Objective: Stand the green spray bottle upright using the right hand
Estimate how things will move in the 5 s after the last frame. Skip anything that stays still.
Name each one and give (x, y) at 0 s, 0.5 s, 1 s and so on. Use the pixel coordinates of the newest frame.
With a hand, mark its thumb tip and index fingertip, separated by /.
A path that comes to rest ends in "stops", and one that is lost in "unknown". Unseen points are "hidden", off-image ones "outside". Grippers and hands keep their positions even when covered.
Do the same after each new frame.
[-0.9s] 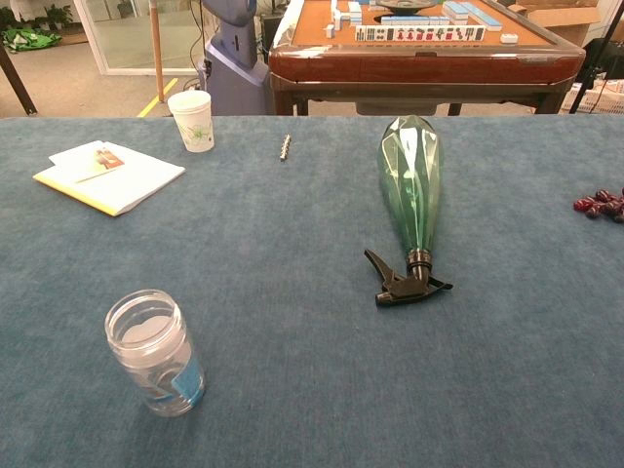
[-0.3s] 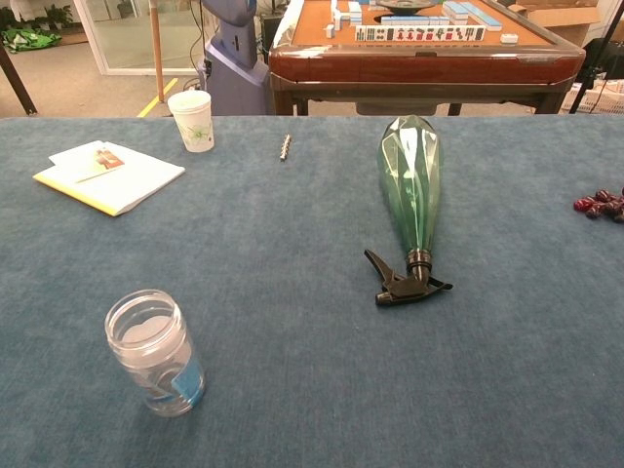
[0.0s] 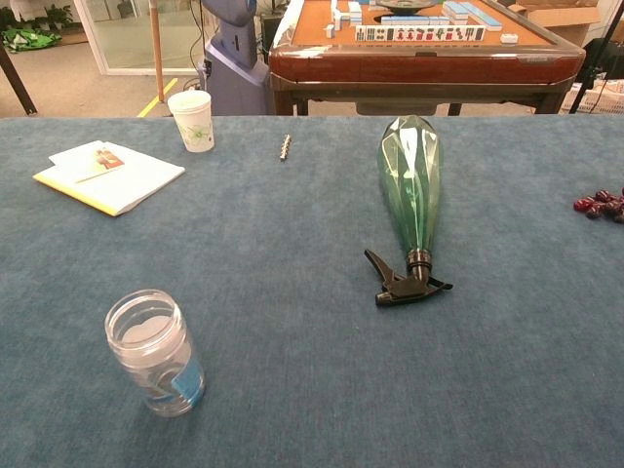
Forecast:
green spray bottle: (410, 198) (410, 198) (410, 198) (410, 198) (396, 193) (390, 191) (385, 188) (376, 168) (376, 137) (369, 127) (353, 136)
right robot hand: outside (575, 247)/(498, 166) (504, 235)/(434, 174) (461, 245)/(390, 200) (399, 244)/(329, 203) (387, 237)/(335, 205) (382, 233)/(347, 208) (365, 199)/(342, 167) (367, 126)/(368, 67) (376, 73)/(392, 27) (354, 80)/(364, 44)

